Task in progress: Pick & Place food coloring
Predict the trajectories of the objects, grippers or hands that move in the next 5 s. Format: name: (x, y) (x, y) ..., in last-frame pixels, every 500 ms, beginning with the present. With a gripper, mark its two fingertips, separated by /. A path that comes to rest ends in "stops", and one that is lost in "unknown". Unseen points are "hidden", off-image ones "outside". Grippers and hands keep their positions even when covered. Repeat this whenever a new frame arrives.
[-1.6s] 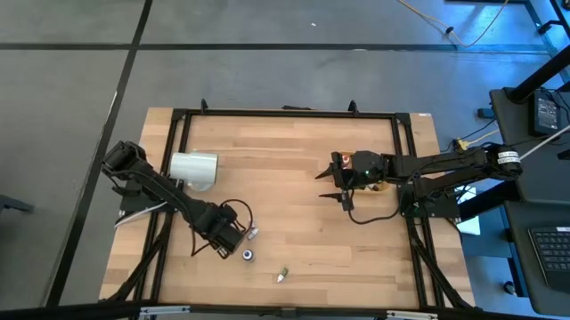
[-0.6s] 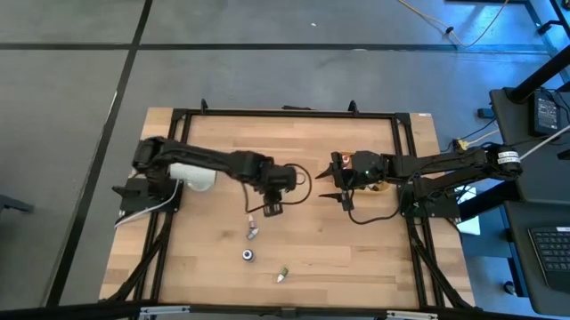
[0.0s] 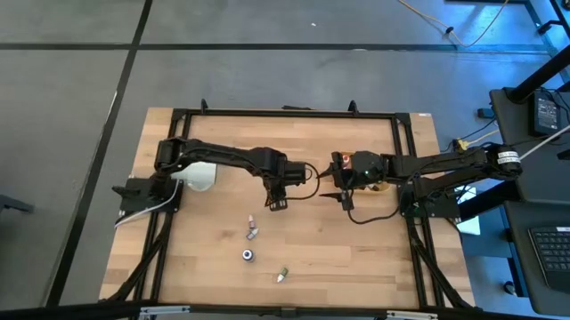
robot's left gripper: (277, 186)/(278, 194) (276, 189)/(278, 196) (276, 189)/(278, 198) (276, 190)/(278, 200) (285, 187)/(285, 198) (285, 190)/(283, 202) (280, 188)/(279, 199) (278, 200)/(275, 212) stops
robot's right gripper: (319, 195)/(316, 179) (320, 195)/(317, 179) (320, 195)/(317, 179) (320, 195)/(317, 179) (320, 196)/(317, 179) (318, 195)/(316, 179) (298, 195)/(295, 179) (278, 200)/(275, 184) (277, 202)/(274, 187) stops

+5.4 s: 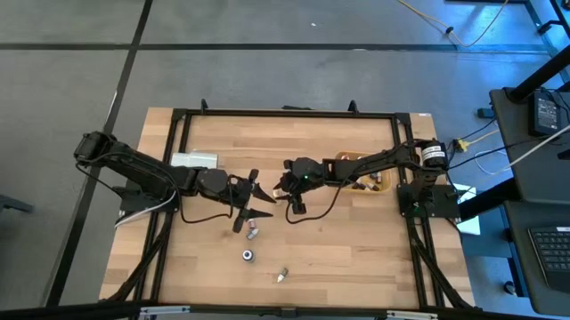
yellow food coloring bottle: (277, 193) (281, 193) (320, 183) (360, 173) (361, 171) (358, 171) (358, 168) stops
robot's right gripper: (276, 199)/(275, 189) (280, 198)/(278, 191) (313, 193)/(312, 185) (356, 177)/(359, 171) (358, 171)/(362, 166) (354, 172)/(358, 167) (354, 167)/(359, 161) (355, 167)/(360, 162) (354, 168)/(360, 161) (349, 166)/(354, 158) (344, 176)/(347, 167)

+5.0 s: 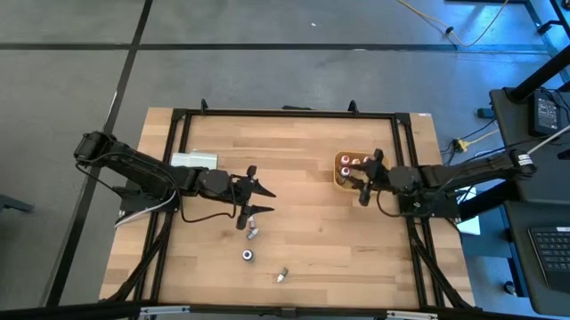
small pink dropper bottle: (251, 221) (251, 221) (251, 221) (251, 221) hidden hidden hidden hidden hidden (291, 202) (289, 204)
robot's left gripper: (276, 197)/(275, 209) (278, 198)/(274, 218) (267, 197)/(265, 215) (259, 206)/(253, 222) (256, 213)/(250, 228) (256, 218)/(249, 231) (254, 221)/(251, 229) (259, 216)/(258, 220) (287, 200)/(288, 205) (294, 202)/(293, 206) (292, 204)/(292, 209)
robot's right gripper: (344, 176)/(347, 167) (343, 176)/(346, 167) (343, 176)/(346, 167) (343, 176)/(346, 167) (343, 176)/(346, 167) (343, 176)/(346, 167) (343, 176)/(346, 167) (343, 176)/(346, 167) (341, 173)/(344, 164) (326, 197)/(325, 185) (301, 209)/(296, 199)

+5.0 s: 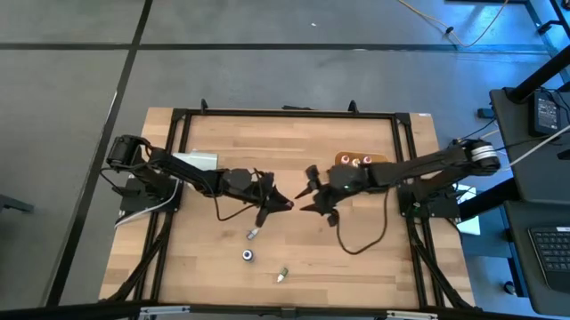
small pink dropper bottle: (289, 204) (289, 206) (289, 207) (290, 207) (307, 204) (338, 191) (360, 179) (370, 177) (370, 179) hidden hidden
robot's right gripper: (301, 209)/(296, 199) (294, 214)/(288, 204) (291, 211)/(288, 207) (291, 211)/(289, 207) (301, 208)/(298, 204) (347, 194)/(346, 190) (354, 183)/(355, 178) (381, 177)/(383, 174) (380, 182)/(382, 179) stops

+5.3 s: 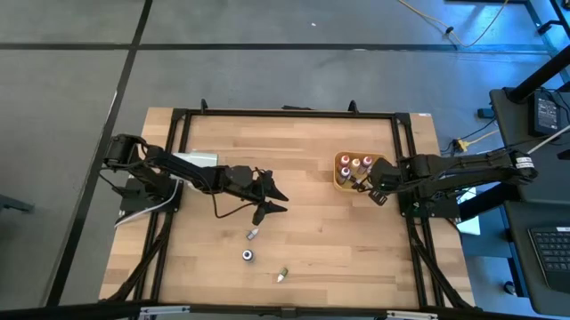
robot's left gripper: (289, 201)/(288, 210) (289, 201)/(288, 210) (288, 205)/(287, 214) (285, 211)/(283, 220) (284, 212)/(281, 224) (269, 210)/(270, 224) (253, 221)/(256, 235) (249, 227)/(252, 241) (251, 232)/(253, 246) (249, 227)/(253, 240) (251, 228)/(252, 233)

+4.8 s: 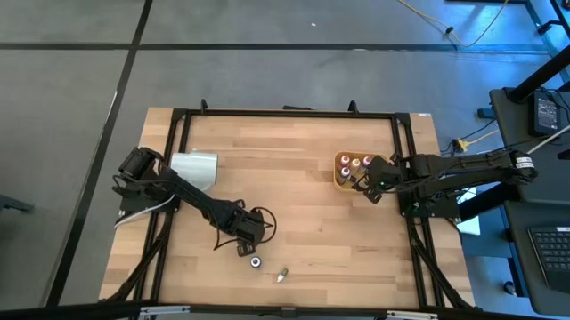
small blue dropper bottle: hidden hidden (301, 216) (304, 212) (304, 213) (305, 212) (305, 212) (308, 210) (339, 192) hidden hidden
robot's left gripper: (250, 227)/(252, 235) (255, 226)/(256, 229) (290, 215)/(291, 219) (306, 211)/(307, 215) (306, 214)/(306, 218) (306, 213)/(306, 217) (308, 212)/(308, 216) (308, 211)/(308, 216) (307, 207)/(307, 217) (306, 207)/(307, 217) (304, 216)/(303, 227)
robot's right gripper: (369, 182)/(374, 176) (366, 179)/(372, 173) (339, 183)/(340, 174) (327, 205)/(323, 195) (311, 212)/(308, 202) (312, 218)/(307, 208) (310, 216)/(306, 208) (309, 211)/(308, 208) (337, 193)/(337, 190) (371, 181)/(374, 178) (375, 184)/(378, 181)

